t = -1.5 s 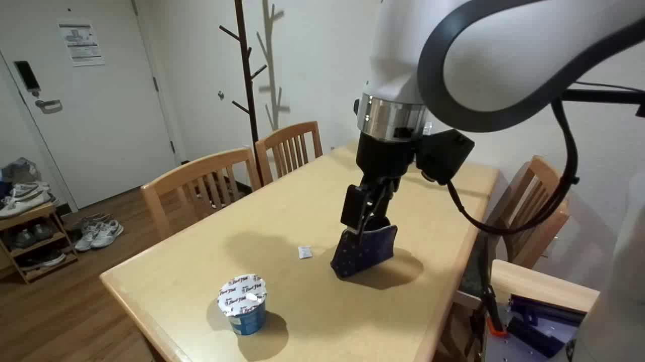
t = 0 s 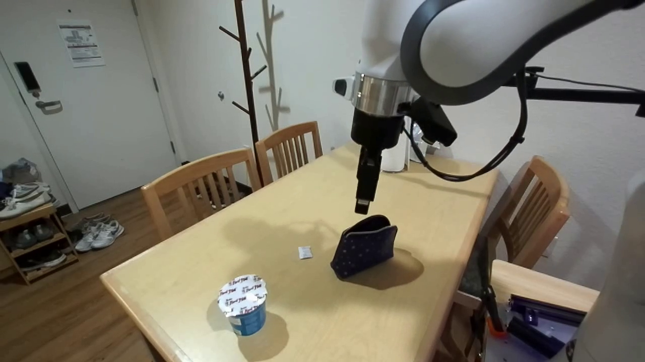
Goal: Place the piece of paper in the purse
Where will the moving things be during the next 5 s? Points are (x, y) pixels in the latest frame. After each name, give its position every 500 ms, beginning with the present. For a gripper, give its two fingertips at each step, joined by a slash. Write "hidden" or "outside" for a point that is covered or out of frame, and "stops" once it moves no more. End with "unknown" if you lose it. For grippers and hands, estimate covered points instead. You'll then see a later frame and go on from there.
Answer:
gripper: (364, 183)/(361, 210) (342, 181)/(352, 206) (325, 194)/(340, 216) (323, 197)/(336, 218) (307, 215)/(321, 234) (300, 219)/(310, 240) (305, 218)/(313, 239) (315, 230)/(319, 252) (305, 236)/(309, 259) (306, 238)/(310, 260) (307, 244)/(310, 259)

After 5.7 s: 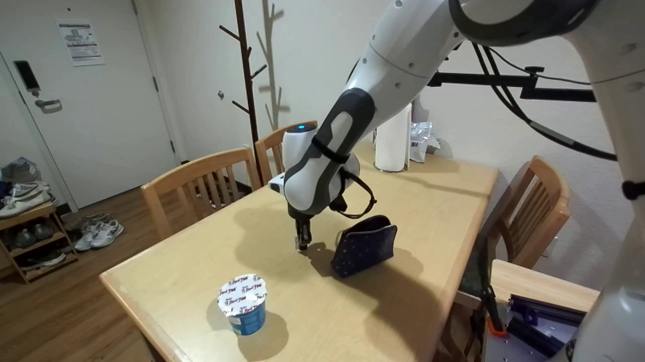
small white paper packet: (300, 242) (312, 220) (343, 220) (373, 218) (373, 208) (372, 219) (373, 230) (377, 236) hidden hidden hidden
gripper: (304, 246)/(304, 248) (315, 224)/(316, 225) (345, 225)/(346, 227) (376, 220)/(376, 222) (375, 211)/(376, 213) (374, 222)/(375, 223) (374, 231)/(375, 232) (378, 237)/(384, 244) (373, 229)/(390, 246) (357, 214)/(380, 236) (352, 212)/(375, 235)

